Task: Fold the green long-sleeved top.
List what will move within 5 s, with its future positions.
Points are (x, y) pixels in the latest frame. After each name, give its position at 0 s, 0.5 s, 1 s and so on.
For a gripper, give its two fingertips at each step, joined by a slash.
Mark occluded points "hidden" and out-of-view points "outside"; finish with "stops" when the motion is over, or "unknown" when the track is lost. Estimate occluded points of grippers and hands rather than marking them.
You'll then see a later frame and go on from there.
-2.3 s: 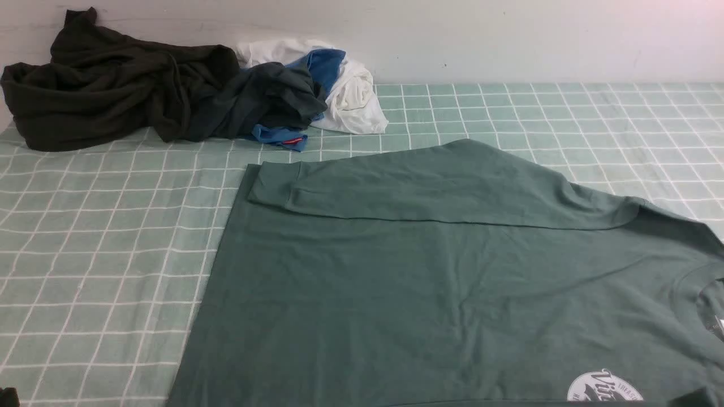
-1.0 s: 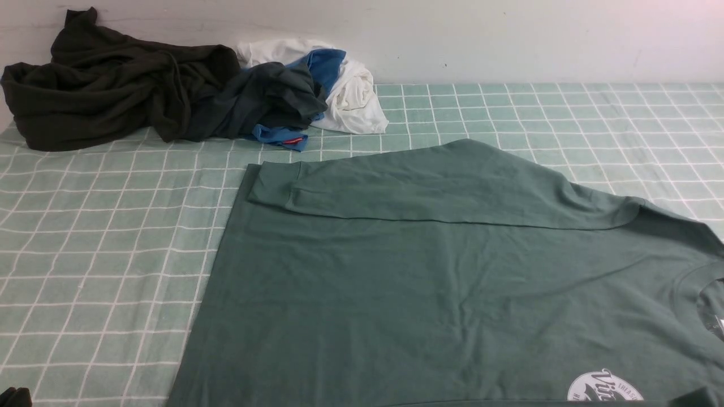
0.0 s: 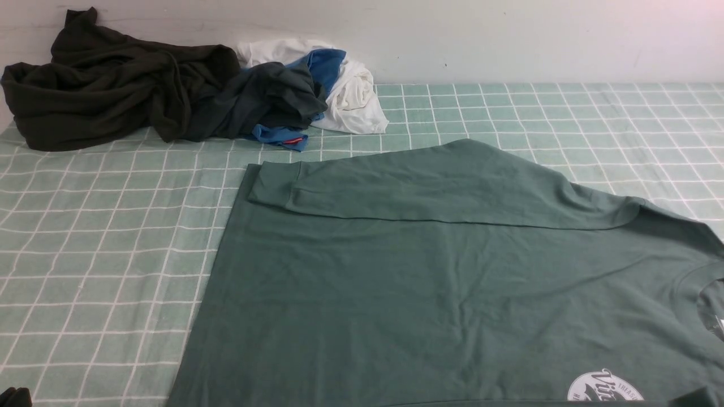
robot's left gripper: (25, 406)/(25, 406) (35, 406)/(35, 406) (87, 386)/(87, 386) (74, 358)/(74, 358) (38, 355)/(38, 355) outside outside outside (261, 265)/(262, 267) (264, 231)/(265, 233) (247, 184)/(275, 200)
robot's right gripper: outside outside outside outside outside outside outside outside (674, 363)/(674, 363) (691, 346)/(691, 346) (665, 289)/(665, 289)

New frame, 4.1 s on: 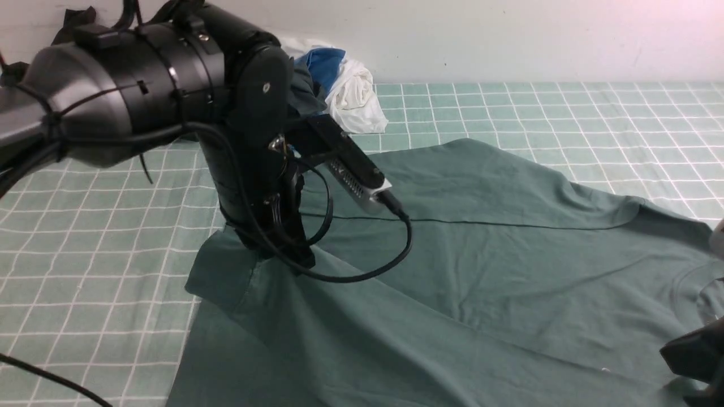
robot's left gripper: (268, 245)/(269, 248) (259, 235)/(262, 238) (241, 170)/(271, 184) (257, 187)/(286, 195) (252, 183)/(281, 189) (268, 181)/(271, 182) (281, 148)/(284, 148) (234, 209)/(237, 209) (198, 375)/(209, 377) outside outside
robot's right gripper: (675, 357)/(675, 357) (690, 343)/(690, 343) (653, 261)/(653, 261) (615, 238)/(615, 238) (614, 240)/(614, 240) (614, 240)/(614, 240) (614, 239)/(614, 239) (643, 218)/(643, 218) (616, 271)/(616, 271) (610, 372)/(610, 372) outside

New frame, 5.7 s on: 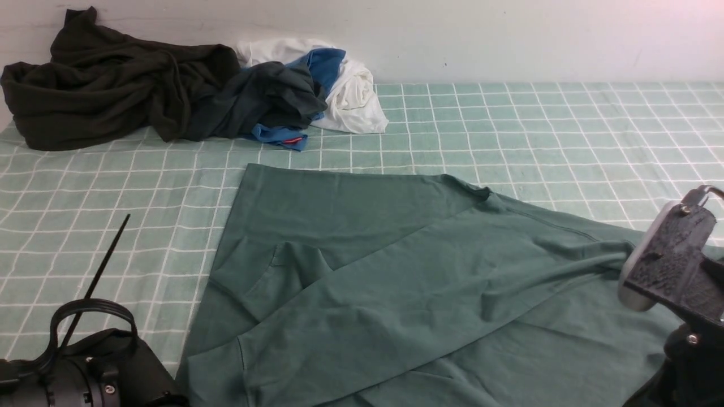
green long-sleeved top: (446, 305) (442, 306) (435, 308) (429, 310) (429, 310) (429, 306) (429, 283) (432, 257) (439, 241) (435, 242) (433, 241)
robot's left gripper: outside outside outside outside outside outside (169, 278)/(169, 279) (212, 170)/(213, 171) (225, 177)/(226, 178) (217, 153)/(238, 166) (227, 143)/(239, 148)
robot's right gripper: outside outside outside outside outside outside (598, 255)/(598, 252) (574, 194)/(574, 192) (547, 180)/(548, 178) (529, 165)/(546, 154) (432, 220)/(443, 211)

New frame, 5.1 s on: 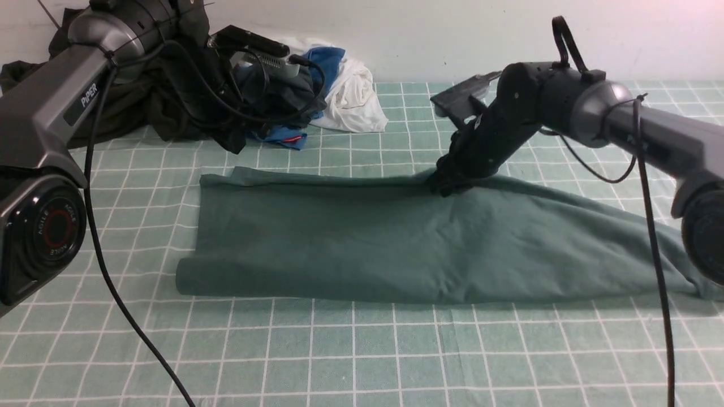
green long-sleeved top: (432, 241) (429, 237) (429, 237) (429, 237) (429, 237) (439, 236) (440, 230) (402, 232) (376, 242) stops
robot's left gripper: (234, 145)/(237, 146) (258, 164)/(258, 164) (228, 286)/(228, 286) (229, 285)/(229, 285) (229, 285)/(229, 285) (229, 278)/(229, 278) (168, 189)/(168, 189) (47, 238)/(47, 238) outside outside outside
robot's right gripper: (442, 190)/(455, 183) (564, 128)/(579, 121) (641, 219)/(659, 215) (696, 289)/(721, 287) (702, 266)/outside (705, 276)/(720, 277) outside (412, 103)/(416, 101) (279, 226)/(283, 224) (285, 225)/(316, 205) (281, 282)/(311, 260)

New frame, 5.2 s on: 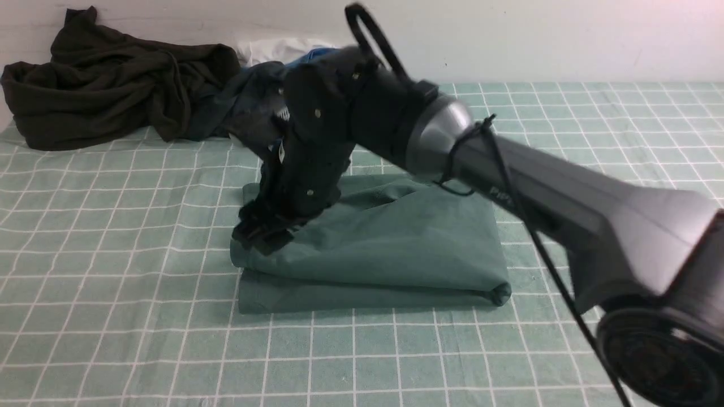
robot's right gripper: (262, 245)/(293, 221) (356, 169)/(380, 144) (559, 195)/(561, 192) (568, 208)/(568, 208) (603, 217)/(603, 217) outside outside outside stops

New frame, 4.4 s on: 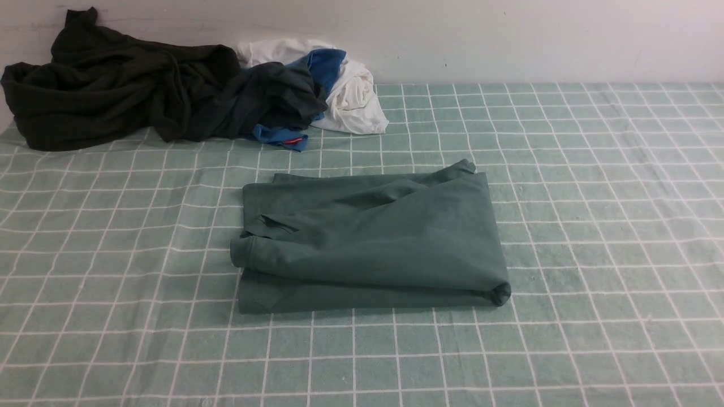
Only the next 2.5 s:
robot's left gripper: outside outside outside (10, 406)/(10, 406) stops

